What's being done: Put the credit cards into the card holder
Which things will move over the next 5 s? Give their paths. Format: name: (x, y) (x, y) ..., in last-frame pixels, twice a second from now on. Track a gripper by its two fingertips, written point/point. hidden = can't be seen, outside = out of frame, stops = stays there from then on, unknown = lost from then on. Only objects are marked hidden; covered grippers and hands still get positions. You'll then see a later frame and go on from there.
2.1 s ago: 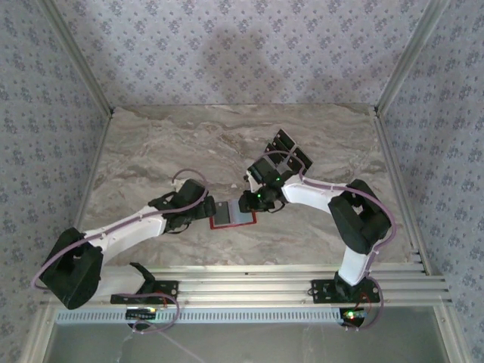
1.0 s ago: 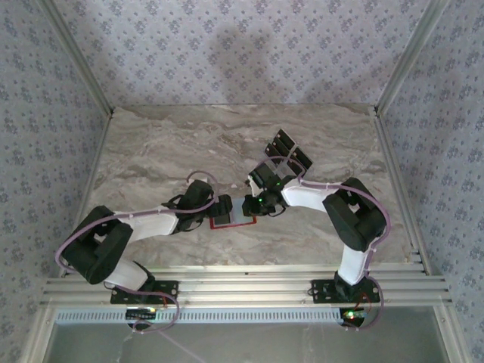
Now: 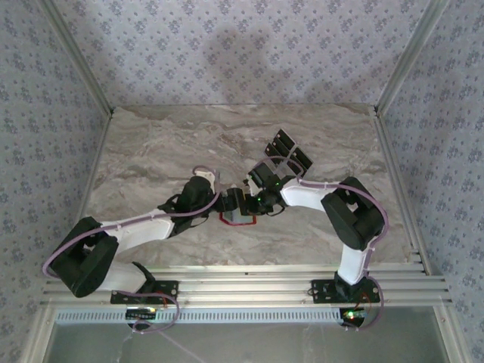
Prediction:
robot's left gripper: (221, 196)/(242, 193) (239, 200)/(259, 198) (235, 192)/(257, 190) (188, 210)/(213, 202) (183, 220)/(209, 214) (209, 212)/(235, 208) (217, 216)/(243, 214) (216, 215)/(242, 213) (215, 212)/(240, 212) (214, 219)/(240, 219) (214, 219)/(239, 218)
robot's right gripper: (243, 212)/(246, 212) (274, 194)/(280, 195) (278, 204)/(285, 206) (260, 201)/(266, 202) (259, 202)/(265, 203) (264, 197)/(270, 198) (254, 198)/(258, 198) (249, 203)/(251, 203) (248, 203)/(250, 203) (248, 203)/(250, 203) (250, 195)/(259, 196)

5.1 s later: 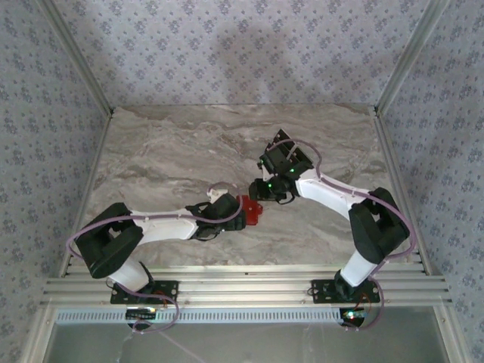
robot's right gripper: (252, 196)/(262, 196) (252, 203)/(263, 201) (257, 207)/(263, 205) (257, 207)/(264, 205) (258, 206)/(264, 205) (259, 205)/(263, 204) (260, 204)/(263, 203) (260, 204)/(260, 203) (253, 200)/(253, 200) (250, 203)/(251, 203) (248, 205)/(249, 205)

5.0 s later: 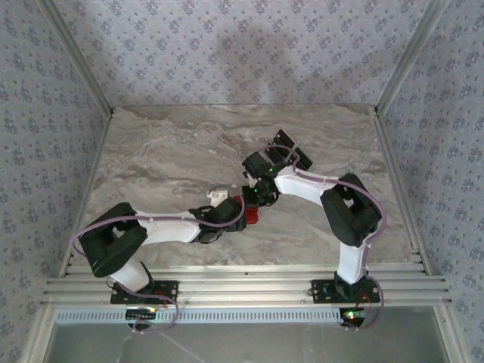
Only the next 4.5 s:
robot's left gripper: (214, 219)/(239, 217) (214, 219)/(239, 217) (214, 219)/(239, 217) (214, 218)/(239, 217) (201, 199)/(229, 196) (150, 156)/(182, 152) (121, 173)/(151, 168) (129, 179)/(156, 175) (135, 175)/(160, 172) (136, 174)/(162, 172)
robot's right gripper: (248, 205)/(249, 205) (247, 206)/(247, 206) (247, 207)/(248, 207) (246, 207)/(247, 207) (223, 174)/(245, 175) (285, 132)/(310, 140) (343, 150)/(369, 163) (340, 171)/(365, 180) (327, 170)/(352, 173) (321, 173)/(347, 174)

